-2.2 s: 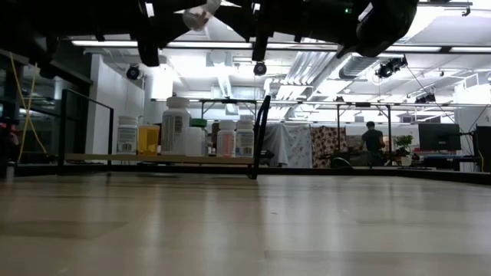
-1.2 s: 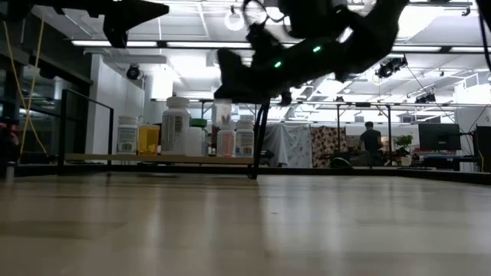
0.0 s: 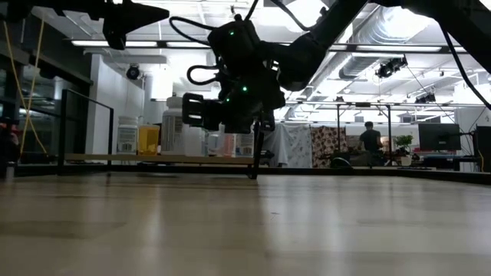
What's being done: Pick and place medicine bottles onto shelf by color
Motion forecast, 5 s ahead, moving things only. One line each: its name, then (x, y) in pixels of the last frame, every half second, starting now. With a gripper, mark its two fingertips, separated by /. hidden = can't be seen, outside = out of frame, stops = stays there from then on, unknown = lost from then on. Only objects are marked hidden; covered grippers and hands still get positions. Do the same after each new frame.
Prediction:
robot's left gripper: (169, 12)/outside (169, 12)/outside (169, 12)/outside (169, 12)/outside (169, 12)/outside (169, 12)/outside (168, 11)/outside (154, 6)/outside (157, 27)/(152, 14) (155, 47)/(155, 47) (135, 48)/(135, 48)
robot's right gripper: (211, 128)/(221, 129) (213, 133)/(224, 133) (214, 133)/(224, 134) (210, 134)/(228, 135) (206, 133)/(227, 134) (200, 121)/(222, 120) (174, 115)/(192, 111) (240, 98)/(249, 106) (290, 20)/(288, 44) (282, 33)/(282, 53) (282, 32)/(282, 54)

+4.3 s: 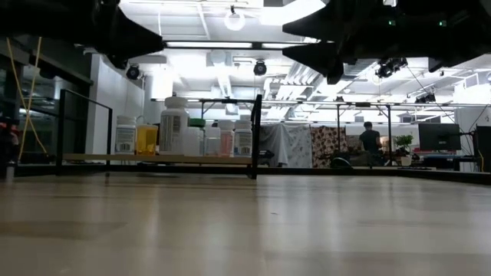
robot's left gripper: (164, 46)/(163, 40) (142, 47)/(142, 47) (131, 62)/(131, 62) (132, 65)/(132, 65) (133, 66)/(133, 66) (132, 64)/(132, 63) (128, 71)/(128, 70) (125, 58)/(125, 58) (126, 61)/(126, 61) (129, 80)/(129, 80) (128, 72)/(128, 72)
robot's right gripper: (283, 29)/(282, 50) (282, 32)/(282, 54) (282, 34)/(282, 54) (321, 55)/(321, 57) (365, 45)/(365, 46) (383, 44)/(383, 44) (389, 43)/(389, 43) (390, 59)/(390, 59) (383, 74)/(383, 74) (379, 86)/(379, 86) (382, 61)/(382, 61)

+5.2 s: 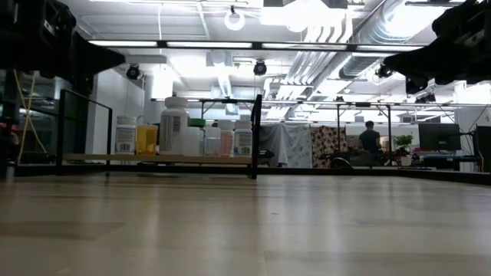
robot's left gripper: (126, 60)/(126, 60) (123, 54)/(123, 54) (123, 54)/(123, 54) (123, 55)/(123, 54) (115, 48)/(115, 47) (103, 44)/(103, 44) stops

